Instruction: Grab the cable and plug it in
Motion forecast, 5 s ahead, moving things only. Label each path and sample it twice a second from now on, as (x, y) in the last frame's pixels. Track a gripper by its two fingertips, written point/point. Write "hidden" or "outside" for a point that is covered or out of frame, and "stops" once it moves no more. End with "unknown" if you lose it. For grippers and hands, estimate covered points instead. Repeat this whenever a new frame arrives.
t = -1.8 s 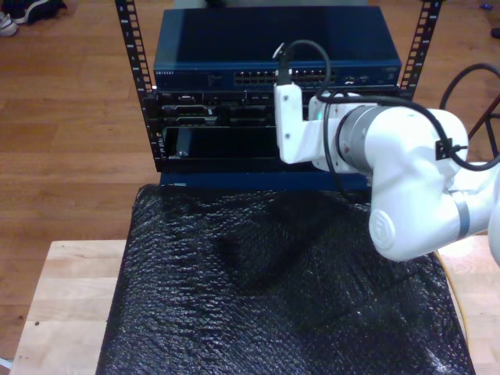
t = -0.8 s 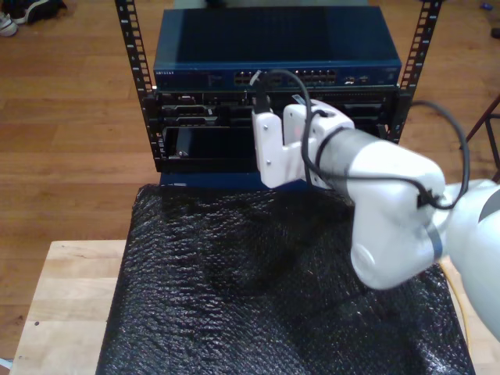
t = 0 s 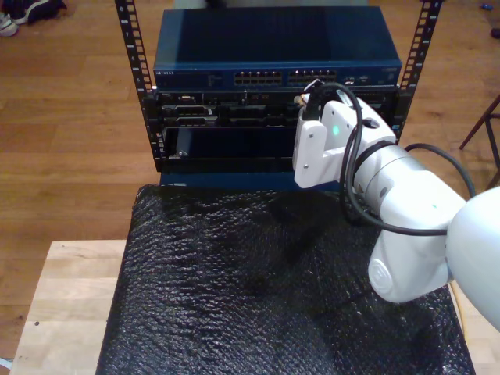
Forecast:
yellow ethernet cable: (409, 213) (408, 211) (413, 208) (417, 212) (420, 216) (419, 217) (419, 218) (419, 216) (414, 213) stops
white robot gripper: (299, 104)/(304, 98) (299, 95)/(305, 91) (318, 80)/(324, 76) (330, 79)/(336, 76) (339, 82)/(346, 80) (341, 83)/(348, 82) (341, 85)/(348, 85) (342, 84)/(348, 84) (333, 82)/(340, 81) stops

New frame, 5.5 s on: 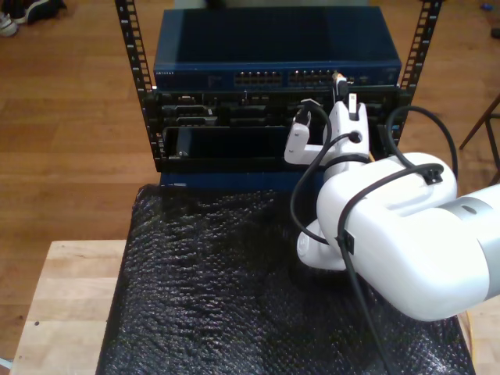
yellow ethernet cable: (412, 209) (410, 208) (409, 207) (408, 206) (408, 206) (405, 204) (404, 203) stops
white robot gripper: (335, 78)/(342, 77) (333, 77)/(340, 77) (332, 77)/(339, 77) (330, 77)/(337, 77) (330, 77)/(337, 77) (329, 76)/(337, 76) (328, 76)/(336, 76) (327, 76)/(334, 75) (325, 76)/(332, 75) (338, 70)/(348, 69) (374, 56)/(391, 52)

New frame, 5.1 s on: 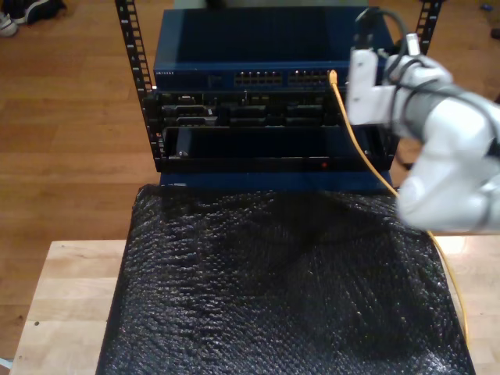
white robot gripper: (381, 53)/(400, 49) (480, 80)/(498, 77) outside outside outside outside outside outside outside outside outside

